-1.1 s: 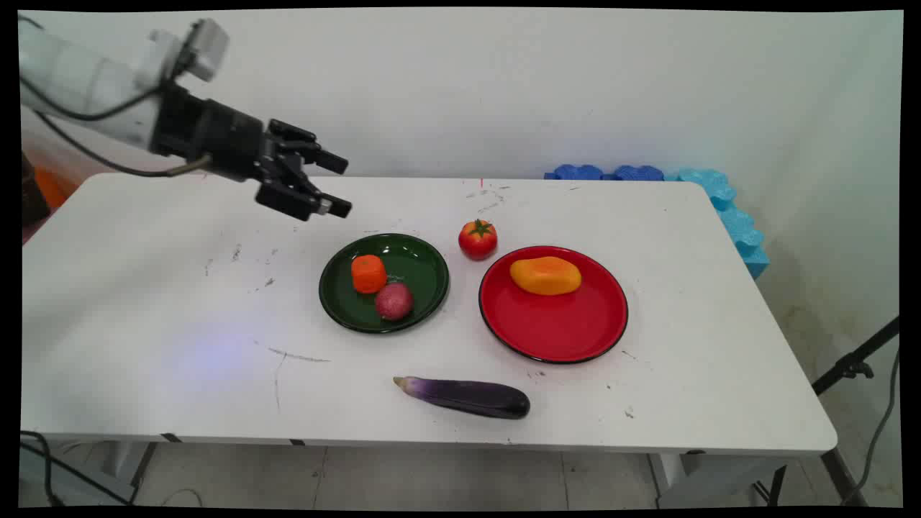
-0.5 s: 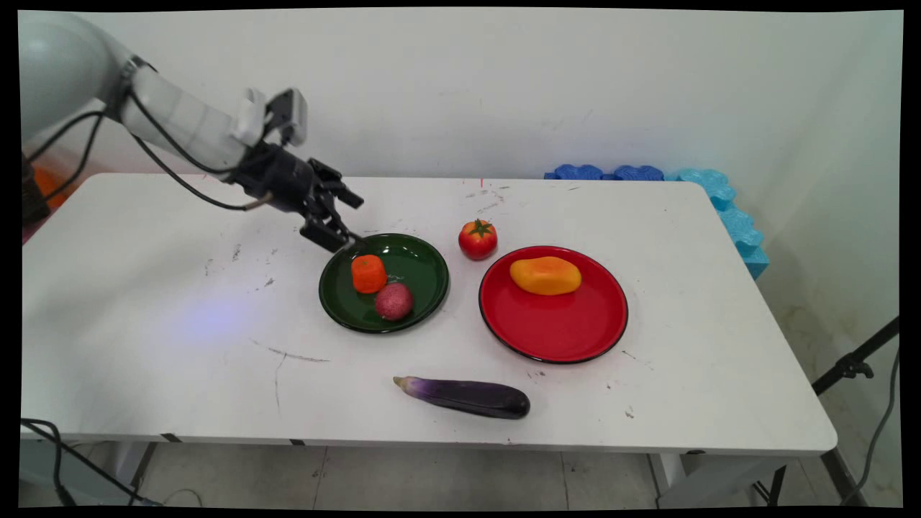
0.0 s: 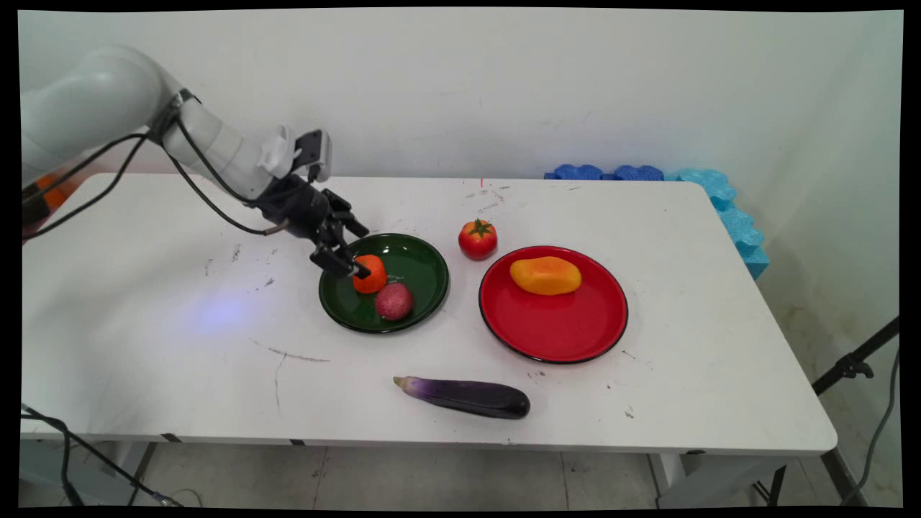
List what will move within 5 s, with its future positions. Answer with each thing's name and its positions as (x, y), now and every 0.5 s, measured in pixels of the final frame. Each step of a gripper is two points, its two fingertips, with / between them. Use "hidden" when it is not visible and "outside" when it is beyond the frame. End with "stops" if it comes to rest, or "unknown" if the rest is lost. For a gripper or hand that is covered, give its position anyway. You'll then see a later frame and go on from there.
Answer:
orange carrot piece: (368, 273) (368, 273) (380, 262) (393, 250) (406, 237) (432, 245) (451, 265) (455, 294) (455, 314) (454, 327) (453, 335)
black robot gripper: (368, 273)/(367, 233) (366, 287)/(375, 252) (380, 274)/(385, 243) (395, 259)/(395, 232) (410, 245)/(406, 222) (438, 253)/(433, 228) (458, 272)/(453, 246) (463, 303)/(458, 276) (463, 322)/(459, 295) (461, 337)/(458, 309) (460, 345)/(458, 317)

